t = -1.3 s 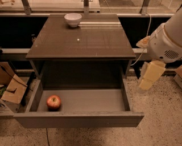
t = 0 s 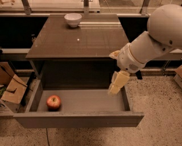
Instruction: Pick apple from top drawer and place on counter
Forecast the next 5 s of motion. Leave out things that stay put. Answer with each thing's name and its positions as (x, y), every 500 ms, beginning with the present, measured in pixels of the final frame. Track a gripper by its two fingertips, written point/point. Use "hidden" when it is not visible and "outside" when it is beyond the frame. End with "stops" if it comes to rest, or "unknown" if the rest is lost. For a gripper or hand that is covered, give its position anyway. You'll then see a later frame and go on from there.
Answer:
red apple: (54, 102) (54, 102) (54, 102) (54, 102) (54, 102) (54, 102) (54, 102) (54, 102) (54, 102) (54, 102) (51, 99)
robot gripper: (110, 94)/(109, 56) (104, 95)/(106, 59) (94, 94)/(98, 60) (85, 94)/(90, 62) (78, 97)/(83, 67) (73, 101)/(77, 72) (70, 102)/(74, 73) (66, 104)/(70, 76) (61, 107)/(64, 79) (56, 110)/(57, 84) (53, 106)/(54, 87)

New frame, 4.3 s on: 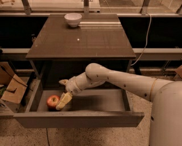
red apple: (54, 102) (53, 101) (49, 95) (45, 101) (44, 103) (44, 103) (44, 103) (44, 103) (44, 103) (44, 102) (44, 101)
robot gripper: (57, 109)/(59, 82) (54, 108)/(55, 86) (52, 102)/(53, 90) (52, 100)/(53, 94) (52, 96)/(51, 93) (52, 97)/(51, 91) (54, 103)/(54, 84) (56, 107)/(56, 82) (53, 110)/(53, 84) (48, 111)/(48, 88) (41, 109)/(43, 94)

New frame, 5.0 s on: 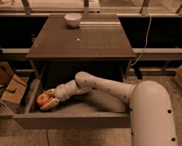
robot gripper: (41, 109)/(43, 94) (40, 109)/(42, 94) (40, 109)/(41, 94) (40, 109)/(41, 94) (40, 109)/(41, 94) (40, 109)/(41, 93) (42, 112)/(42, 90) (43, 105)/(42, 93) (44, 105)/(44, 90) (46, 110)/(47, 86) (46, 112)/(48, 84)

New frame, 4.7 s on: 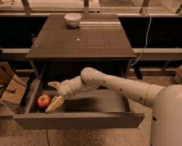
red apple: (44, 102) (44, 102) (44, 102) (44, 100) (44, 99) (44, 99) (46, 99) (50, 100) (55, 100) (54, 91) (55, 75)
robot gripper: (47, 112)/(48, 84) (46, 112)/(48, 84) (44, 112)/(46, 87) (43, 107)/(46, 90) (43, 105)/(46, 91) (42, 105)/(45, 91) (44, 105)/(47, 90) (48, 106)/(52, 90) (52, 105)/(57, 90) (52, 96)/(56, 80) (52, 80)/(57, 64)

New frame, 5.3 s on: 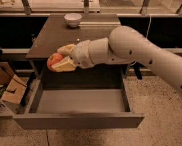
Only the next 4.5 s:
red apple: (56, 62) (66, 44) (79, 29) (87, 29) (91, 37) (91, 40) (91, 40) (92, 39) (90, 40) (88, 42)
robot gripper: (52, 67)/(57, 51) (62, 47)/(67, 32) (76, 30)/(80, 17) (84, 31)/(88, 19) (88, 37)/(91, 27) (88, 40)/(91, 30) (88, 40)/(91, 30) (88, 39)/(92, 30) (89, 45)/(94, 28) (90, 50)/(96, 27)

